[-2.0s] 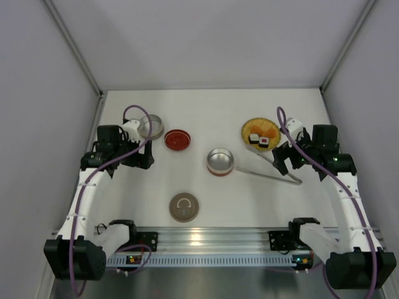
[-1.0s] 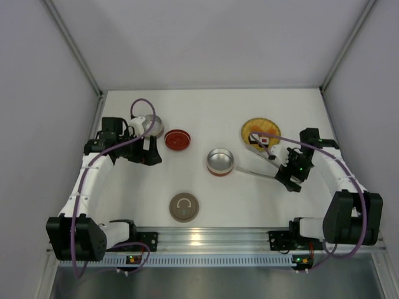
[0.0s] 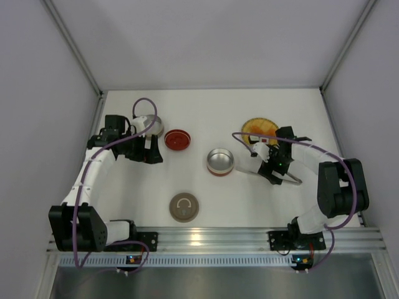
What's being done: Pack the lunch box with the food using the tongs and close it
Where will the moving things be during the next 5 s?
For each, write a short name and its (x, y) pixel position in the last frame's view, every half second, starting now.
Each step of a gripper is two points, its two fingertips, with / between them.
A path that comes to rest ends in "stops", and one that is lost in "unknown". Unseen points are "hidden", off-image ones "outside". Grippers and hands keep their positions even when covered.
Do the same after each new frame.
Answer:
metal tongs: (270, 169) (270, 170) (271, 173) (282, 169) (294, 153) (297, 147) (294, 152) (285, 155) (283, 154) (282, 154) (279, 153)
robot's right gripper: (272, 183)/(278, 166) (270, 180)/(275, 166) (272, 182)/(274, 176) (280, 175)/(282, 170) (293, 152)/(297, 147) (294, 151)/(299, 146) (292, 156)/(300, 153) (280, 159)/(289, 157) (279, 157)/(288, 155) (277, 157)/(287, 155) (275, 157)/(284, 155)

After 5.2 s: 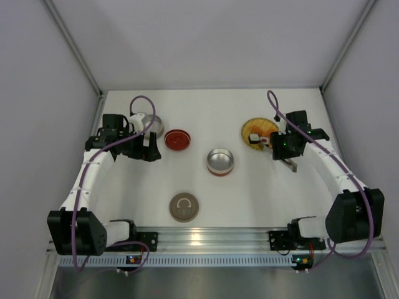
metal tongs: (278, 153) (276, 147) (274, 142) (272, 137) (217, 120) (180, 118) (171, 120) (169, 125) (168, 128) (181, 122) (233, 115)
sushi roll with red centre: (264, 141) (260, 135) (255, 129) (250, 123) (191, 110) (156, 111) (149, 113) (148, 119) (149, 125) (151, 129) (152, 130)
robot's left gripper: (143, 153)/(160, 156) (143, 152)/(160, 156) (142, 152)/(160, 155) (133, 148)/(150, 148) (126, 140)/(142, 137) (119, 136)/(134, 131) (116, 136)/(130, 130) (115, 137)/(128, 131) (114, 137)/(128, 132) (114, 137)/(129, 132) (122, 143)/(137, 142)
robot's right gripper: (274, 157)/(284, 156) (274, 157)/(281, 156) (278, 146)/(285, 145) (269, 141)/(275, 139) (211, 124)/(215, 120) (174, 121)/(178, 117) (170, 126)/(174, 122) (169, 131)/(173, 127) (165, 135)/(173, 128) (170, 127)/(177, 121) (236, 124)/(243, 120)

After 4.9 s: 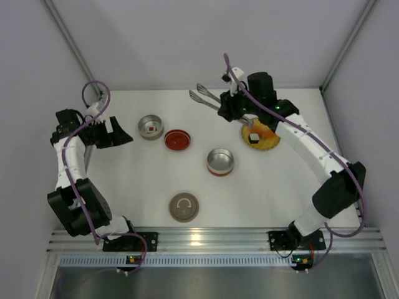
metal tongs: (219, 107) (249, 131) (271, 152) (273, 153) (272, 152) (271, 150) (253, 125) (200, 120) (173, 123) (171, 124) (169, 125)
sushi roll with pale centre: (254, 138) (254, 138) (254, 138) (254, 138) (254, 138) (254, 138) (231, 111) (176, 111) (150, 115) stops
robot's left gripper: (118, 141)/(132, 138) (127, 143)/(142, 143) (127, 143)/(142, 143) (127, 143)/(142, 143) (127, 143)/(142, 143) (127, 143)/(142, 143) (128, 143)/(143, 142) (130, 136)/(144, 133) (128, 135)/(142, 131) (125, 133)/(139, 128) (124, 133)/(138, 128)
robot's right gripper: (218, 113)/(224, 107) (267, 157)/(273, 155) (270, 158)/(278, 157) (267, 158)/(277, 157) (265, 152)/(275, 152) (267, 152)/(273, 152) (256, 128)/(262, 125) (195, 124)/(199, 120) (172, 128)/(176, 124) (169, 131)/(173, 128) (168, 130)/(172, 127)

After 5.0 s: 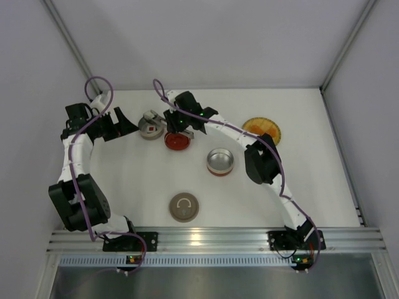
metal tongs: (168, 125) (168, 126) (174, 125) (247, 119) (279, 126) (281, 132) (281, 132) (280, 126) (279, 126) (279, 129) (273, 132)
sushi roll with pale centre: (149, 116) (148, 123) (149, 125) (149, 125) hidden hidden hidden hidden hidden hidden hidden
robot's left gripper: (123, 133)/(138, 128) (123, 133)/(137, 128) (123, 133)/(137, 129) (124, 139)/(141, 138) (143, 145)/(160, 150) (147, 147)/(163, 153) stops
robot's right gripper: (168, 130)/(172, 127) (166, 131)/(173, 126) (172, 129)/(179, 124) (259, 111)/(266, 108) (279, 137)/(284, 133) (276, 141)/(281, 136) (276, 140)/(280, 136) (279, 127)/(285, 123) (276, 132)/(282, 128) (275, 135)/(282, 131) (276, 134)/(280, 132)

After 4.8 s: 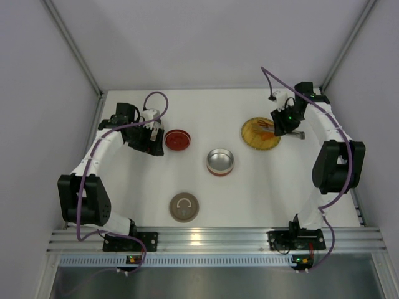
metal tongs: (279, 130) (265, 136) (251, 143) (247, 152) (245, 157) (253, 156) (282, 140) (301, 130) (297, 133) (297, 132) (299, 123)
orange fried food piece: (257, 128) (241, 135) (226, 143) (220, 154) (219, 161) (218, 166) stops
robot's right gripper: (276, 135)/(281, 132) (276, 131)/(280, 129) (250, 141)/(254, 137) (245, 164)/(248, 161) (243, 169)/(247, 164) (243, 161)/(249, 155) (277, 141)/(285, 137) (296, 138)/(301, 131) (294, 141)/(298, 134) (295, 139)/(299, 131) (295, 132)/(299, 124)

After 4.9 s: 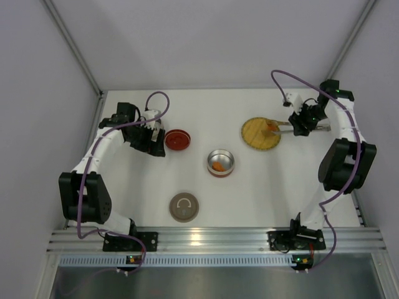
metal tongs: (298, 127) (300, 113) (299, 122) (299, 130) (298, 133) (297, 134) (290, 131) (262, 151) (251, 160) (251, 162) (251, 163)
orange fried drumstick: (269, 129) (269, 131) (269, 131) (268, 134) (267, 136) (266, 137) (258, 129) (232, 144) (224, 150) (224, 152) (225, 156)
robot's right gripper: (295, 135)/(299, 127) (299, 120)/(304, 111) (296, 130)/(300, 123) (300, 138)/(302, 132) (297, 140)/(300, 133) (296, 139)/(297, 135) (290, 133)/(293, 129) (257, 161)/(261, 157) (249, 163)/(253, 159) (250, 167)/(254, 163) (250, 168)/(254, 164)

